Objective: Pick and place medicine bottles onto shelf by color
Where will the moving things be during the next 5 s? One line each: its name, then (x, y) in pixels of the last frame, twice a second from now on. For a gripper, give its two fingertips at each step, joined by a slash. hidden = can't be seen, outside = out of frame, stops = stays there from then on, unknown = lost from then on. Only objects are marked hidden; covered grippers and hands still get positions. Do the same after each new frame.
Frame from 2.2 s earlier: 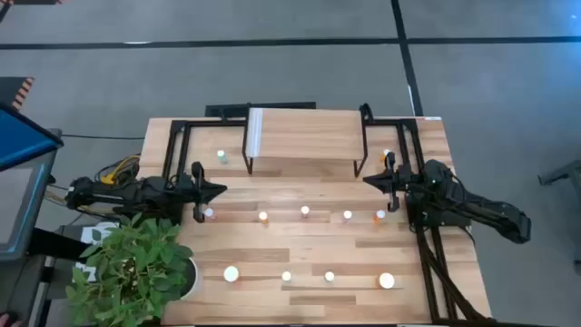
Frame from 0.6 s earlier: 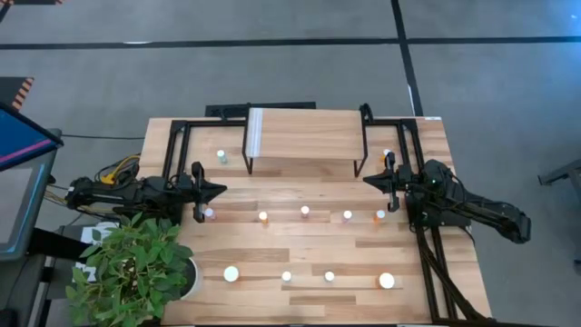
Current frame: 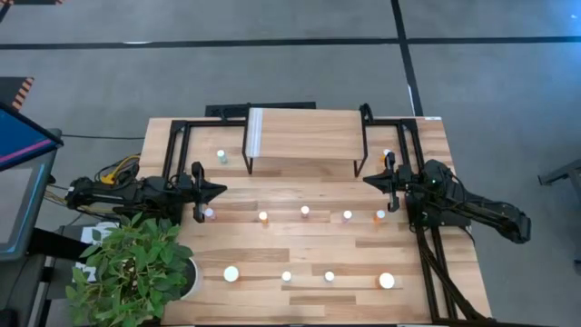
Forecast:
robot's right gripper: (363, 180)/(363, 180) (363, 180)/(363, 180) (363, 180)/(363, 180) (363, 180)/(363, 180) (363, 180)/(363, 180) (368, 169)/(368, 169) (374, 157)/(374, 157) (390, 132)/(394, 130) (384, 133)/(392, 128) (389, 135)/(397, 132) (391, 142)/(400, 140)

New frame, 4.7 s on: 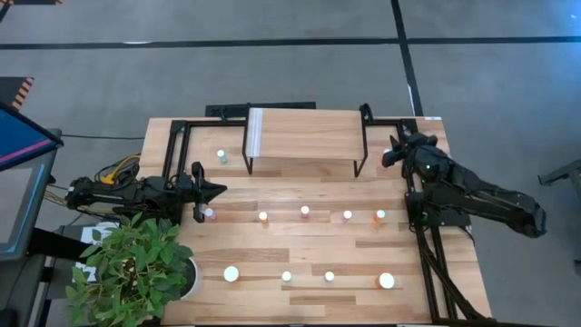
robot's right gripper: (390, 136)/(398, 133) (390, 142)/(400, 140) (387, 148)/(399, 146) (382, 149)/(393, 147) (380, 151)/(391, 149) (380, 152)/(389, 150) (381, 150)/(387, 148) (378, 133)/(384, 131) (373, 108)/(380, 106) (350, 105)/(357, 101) (344, 113)/(350, 110)

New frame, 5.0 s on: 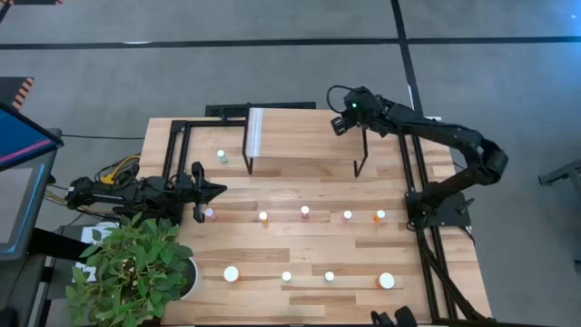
robot's left gripper: (227, 188)/(227, 188) (227, 188)/(227, 188) (227, 188)/(227, 188) (227, 188)/(227, 188) (227, 188)/(227, 188) (227, 188)/(227, 188) (227, 188)/(227, 188) (227, 188)/(227, 188) (227, 188)/(227, 188) (225, 184)/(225, 184) (212, 164)/(213, 164)
robot's right gripper: (344, 113)/(350, 110) (342, 116)/(349, 113) (343, 115)/(353, 110) (353, 104)/(362, 100) (353, 114)/(361, 107) (353, 137)/(360, 127) (363, 156)/(368, 147) (365, 166)/(368, 156) (365, 169)/(368, 157) stops

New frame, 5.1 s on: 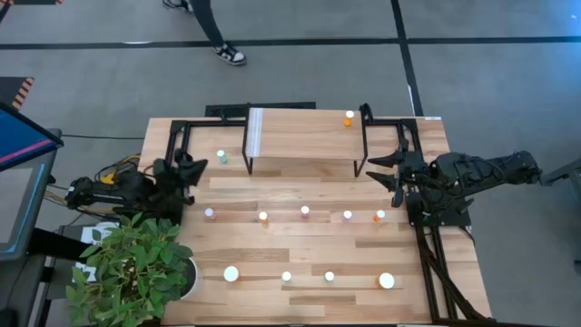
robot's left gripper: (207, 160)/(207, 160) (210, 154)/(210, 154) (230, 151)/(230, 151) (217, 153)/(221, 155) (213, 156)/(222, 160) (215, 156)/(222, 159) (214, 156)/(225, 160) (214, 155)/(225, 158) (218, 157)/(228, 160) (221, 156)/(228, 158) (222, 156)/(227, 157)

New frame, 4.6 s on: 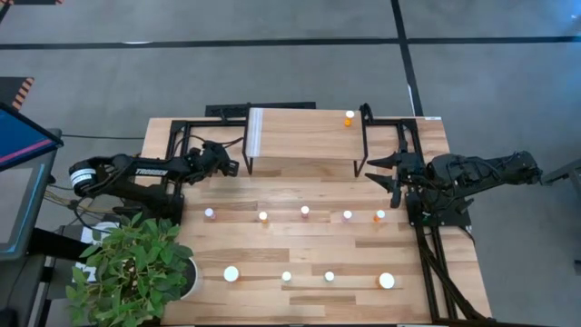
green medicine bottle: hidden hidden hidden hidden (255, 121) (296, 127) (331, 134) (345, 136) stops
robot's left gripper: (221, 156)/(228, 158) (222, 155)/(227, 157) (220, 148)/(224, 150) (217, 126)/(222, 128) (251, 117)/(255, 120) (302, 124)/(305, 128) (337, 132)/(339, 137) (347, 133)/(349, 138) (346, 138)/(347, 143) (347, 137)/(349, 144) (352, 131)/(354, 138)

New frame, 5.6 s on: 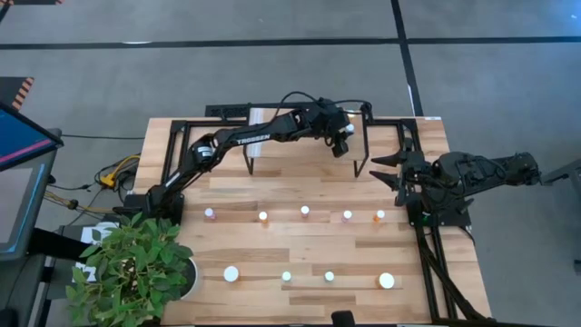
robot's left gripper: (349, 127)/(352, 134) (349, 130)/(352, 137) (348, 129)/(352, 138) (347, 121)/(351, 132) (344, 119)/(348, 131) (334, 114)/(339, 126) (320, 111)/(325, 124) (288, 121)/(294, 133) (253, 145)/(260, 157) stops
robot's right gripper: (369, 172)/(371, 161) (369, 172)/(371, 161) (369, 172)/(371, 161) (369, 173)/(371, 161) (369, 173)/(371, 162) (369, 174)/(371, 162) (368, 175)/(371, 163) (368, 174)/(371, 163) (365, 172)/(368, 161) (359, 178)/(362, 169) (352, 179)/(355, 170)

